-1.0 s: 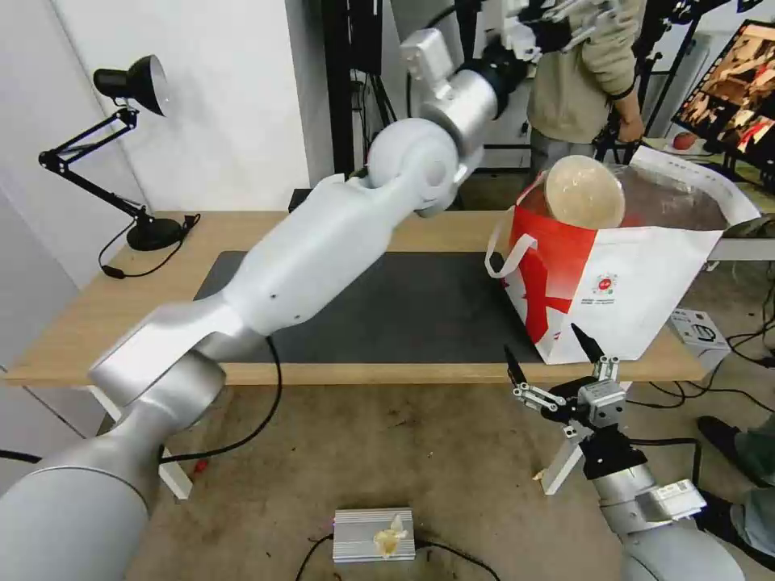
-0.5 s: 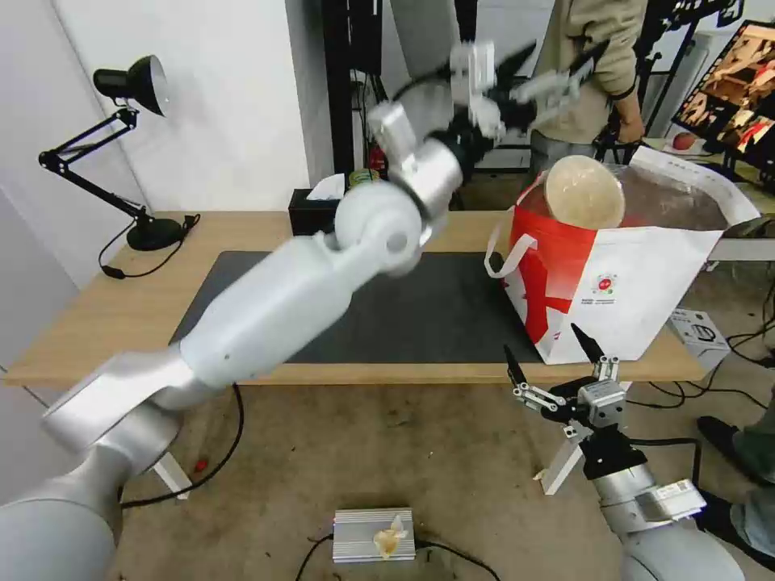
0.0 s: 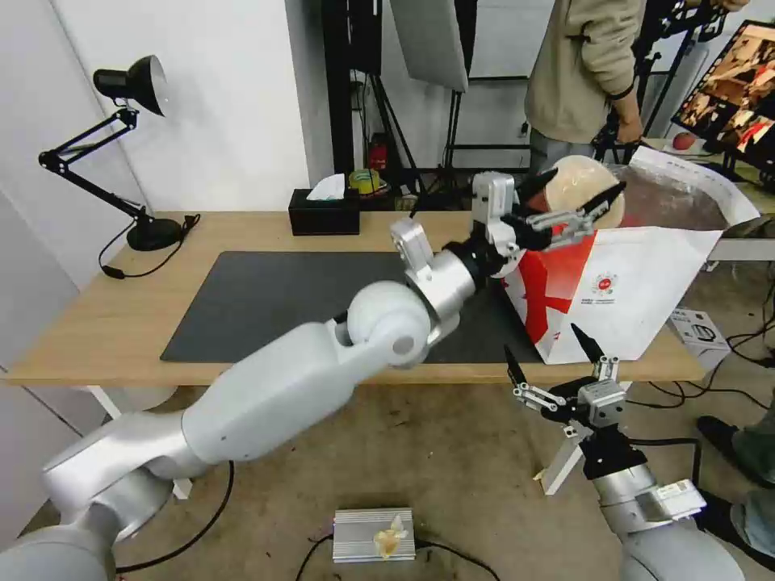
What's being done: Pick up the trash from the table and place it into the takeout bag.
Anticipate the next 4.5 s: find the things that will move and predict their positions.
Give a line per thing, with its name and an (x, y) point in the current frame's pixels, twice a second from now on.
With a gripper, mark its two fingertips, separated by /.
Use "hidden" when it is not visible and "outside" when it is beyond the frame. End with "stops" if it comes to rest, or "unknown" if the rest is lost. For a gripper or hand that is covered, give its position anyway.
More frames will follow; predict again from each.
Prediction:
robot's left gripper: (556, 178)/(626, 192) (532, 216)/(598, 242) (458, 249)/(516, 283) (398, 269)/(456, 305) (330, 292)/(390, 323) (257, 327)/(325, 351) (195, 334)/(270, 354) stops

